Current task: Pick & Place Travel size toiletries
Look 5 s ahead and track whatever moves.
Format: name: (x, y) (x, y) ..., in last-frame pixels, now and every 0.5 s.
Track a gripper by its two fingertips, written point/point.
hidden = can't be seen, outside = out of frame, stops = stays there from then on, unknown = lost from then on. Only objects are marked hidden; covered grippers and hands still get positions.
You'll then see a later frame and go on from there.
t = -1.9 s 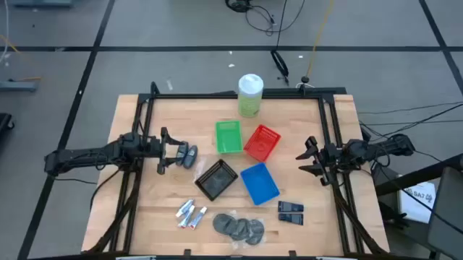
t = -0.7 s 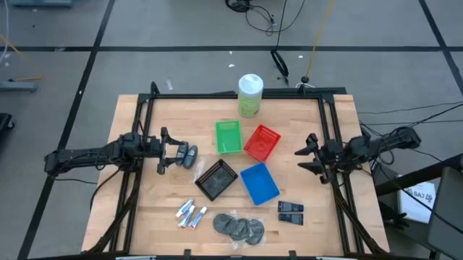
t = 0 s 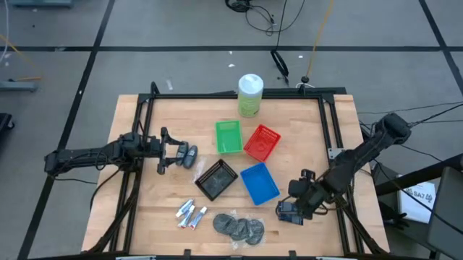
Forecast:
dark navy tube: (291, 207) (291, 207) (291, 207) (293, 207) (295, 207) (289, 204) (281, 196) (271, 179) (263, 149) (260, 139) (266, 135)
robot's right gripper: (294, 204)/(295, 194) (292, 216)/(293, 206) (294, 211)/(295, 201) (296, 208)/(296, 202) (298, 212)/(299, 207) (295, 214)/(294, 209) (282, 199)/(281, 194) (269, 180)/(269, 175) (261, 150)/(262, 146) (259, 139)/(261, 135) (267, 137)/(269, 133)

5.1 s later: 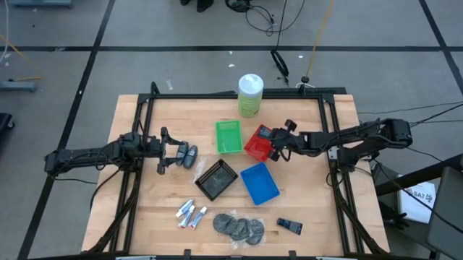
robot's right gripper: (267, 137)/(269, 133) (265, 137)/(268, 133) (263, 141)/(267, 134) (260, 164)/(260, 154) (281, 214)/(277, 201) (277, 237)/(276, 219) (280, 234)/(282, 219) (284, 229)/(287, 216) (285, 228)/(288, 216) (286, 225)/(287, 217) (286, 224)/(287, 218)

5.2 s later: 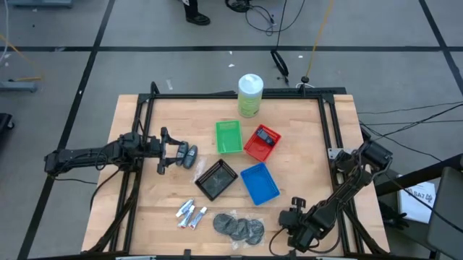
dark navy tube: (291, 225) (289, 220) (282, 218) (271, 201) (260, 187) (253, 179) (251, 168) (271, 139) (268, 139) (264, 138) (262, 138)
robot's right gripper: (286, 224)/(287, 218) (285, 224)/(285, 219) (277, 221)/(277, 216) (265, 205)/(265, 200) (256, 190)/(255, 185) (247, 183)/(246, 179) (246, 170)/(246, 165) (263, 138)/(265, 134) (255, 134)/(257, 130) (253, 137)/(254, 133) (254, 140)/(256, 137)

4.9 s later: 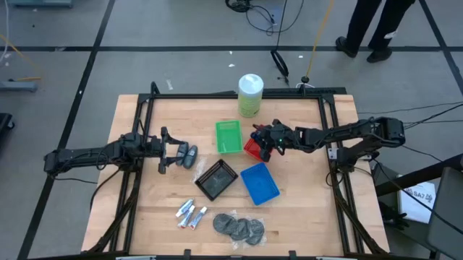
robot's left gripper: (186, 144)/(186, 157) (186, 144)/(186, 157) (186, 144)/(186, 157) (186, 144)/(186, 157) (186, 144)/(186, 157) (186, 143)/(186, 157) (186, 142)/(184, 154) (184, 134)/(185, 144) (182, 137)/(187, 146) (185, 141)/(192, 148) (176, 147)/(186, 152)
robot's right gripper: (253, 139)/(255, 136) (256, 142)/(258, 138) (254, 142)/(257, 136) (253, 142)/(256, 136) (251, 157)/(251, 149) (255, 174)/(254, 165) (266, 183)/(263, 174) (291, 174)/(288, 166) (295, 169)/(293, 161) stops

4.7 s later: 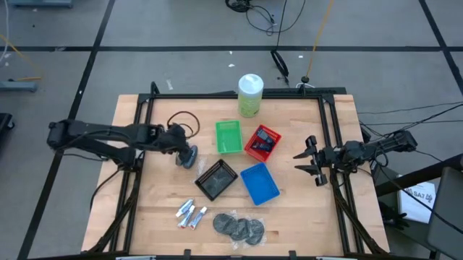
small grey bottle: (182, 153) (182, 153) (182, 153) (182, 153) (182, 153) (182, 153) (182, 153) (182, 152) (182, 146) (182, 142) (185, 147)
robot's left gripper: (181, 143)/(190, 150) (175, 146)/(186, 151) (178, 147)/(188, 152) (179, 150)/(189, 155) (178, 149)/(189, 154) (179, 150)/(187, 154) (179, 150)/(186, 154) (179, 149)/(186, 153) (182, 139)/(189, 144) (188, 133)/(192, 141) (191, 146)/(192, 155)

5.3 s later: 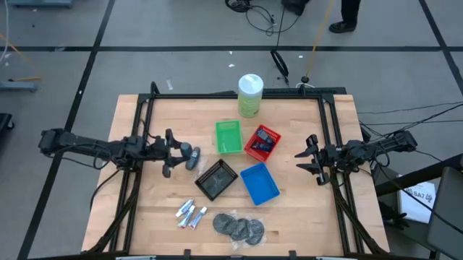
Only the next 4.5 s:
small grey bottle: (186, 151) (188, 150) (203, 144) (218, 137) (232, 136) (231, 135) (229, 134) stops
robot's left gripper: (191, 147)/(191, 156) (194, 146)/(193, 155) (203, 143)/(203, 153) (222, 132)/(224, 140) (235, 132)/(237, 140) (233, 129)/(236, 137) (231, 128)/(235, 137) (231, 128)/(235, 136) (230, 127)/(234, 135) (228, 125)/(234, 135)

